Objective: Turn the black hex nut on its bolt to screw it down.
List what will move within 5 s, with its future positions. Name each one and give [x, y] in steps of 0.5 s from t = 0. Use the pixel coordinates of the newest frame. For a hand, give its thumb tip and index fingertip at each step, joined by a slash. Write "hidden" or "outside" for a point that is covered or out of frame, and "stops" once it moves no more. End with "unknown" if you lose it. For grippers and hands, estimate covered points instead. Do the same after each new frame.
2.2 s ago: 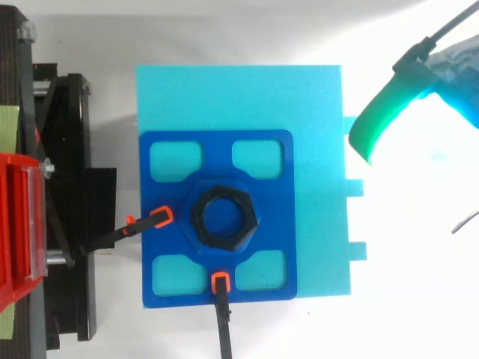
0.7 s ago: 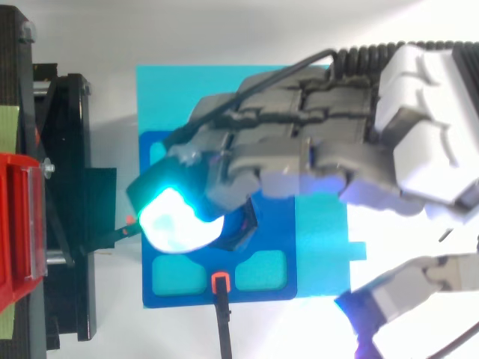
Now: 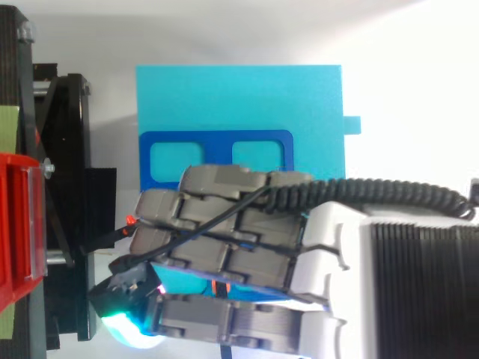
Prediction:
five-fingered robot hand: [217, 358]/[129, 331] [210, 358]/[131, 325] [196, 358]/[132, 316] [190, 354]/[135, 303] [197, 342]/[144, 282] [205, 328]/[156, 259] [211, 302]/[164, 231] [216, 276]/[164, 205] [216, 260]/[159, 186] [208, 309]/[151, 236] [206, 339]/[151, 266]

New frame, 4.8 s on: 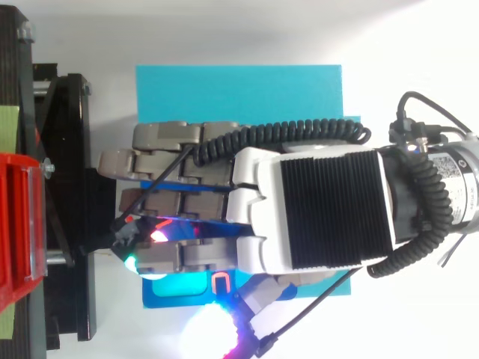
five-fingered robot hand: [204, 339]/[145, 266] [212, 323]/[157, 251] [223, 296]/[167, 226] [234, 257]/[177, 190] [219, 287]/[154, 211] [212, 328]/[154, 254] [211, 358]/[162, 287] [220, 343]/[166, 267] [228, 300]/[172, 226] [234, 269]/[176, 198] [223, 305]/[154, 230]

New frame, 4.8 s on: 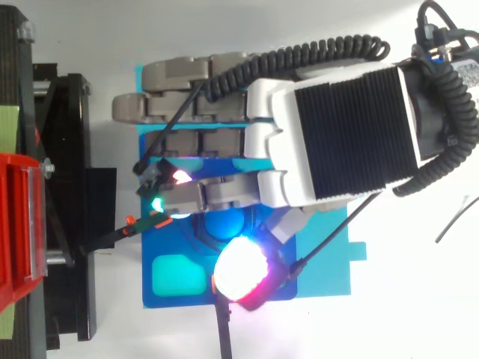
five-fingered robot hand: [235, 274]/[172, 202] [205, 350]/[127, 272] [207, 358]/[145, 304] [216, 358]/[159, 283] [222, 323]/[171, 243] [230, 294]/[172, 218] [229, 260]/[172, 180] [220, 315]/[150, 232] [222, 321]/[157, 239] [224, 328]/[164, 247] [225, 323]/[167, 242]

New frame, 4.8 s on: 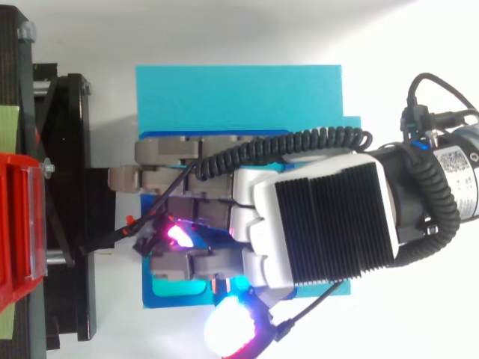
five-fingered robot hand: [225, 332]/[168, 251] [225, 310]/[164, 228] [225, 288]/[160, 204] [214, 344]/[156, 266] [218, 358]/[163, 284] [224, 337]/[170, 256] [233, 322]/[174, 239] [243, 309]/[177, 226] [242, 322]/[170, 240] [232, 350]/[159, 270] [228, 350]/[162, 270]

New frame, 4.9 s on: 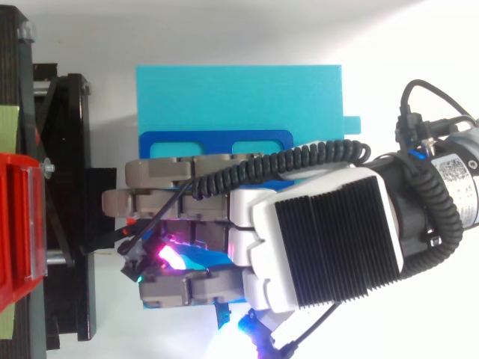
five-fingered robot hand: [228, 355]/[161, 274] [228, 331]/[164, 251] [228, 307]/[168, 228] [233, 268]/[172, 189] [231, 303]/[160, 221] [228, 332]/[155, 251] [229, 331]/[163, 254] [230, 318]/[169, 242] [229, 292]/[168, 218] [234, 274]/[168, 199] [229, 351]/[159, 287]

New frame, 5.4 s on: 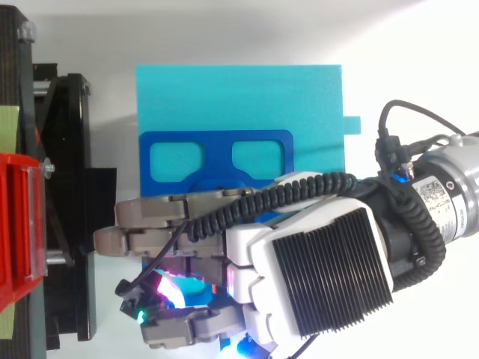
five-fingered robot hand: [222, 358]/[161, 308] [232, 343]/[168, 280] [239, 326]/[174, 256] [243, 305]/[177, 235] [245, 298]/[172, 228] [241, 321]/[158, 248] [241, 341]/[151, 269] [249, 349]/[168, 291] [245, 345]/[172, 280] [242, 343]/[178, 272] [236, 310]/[177, 255]

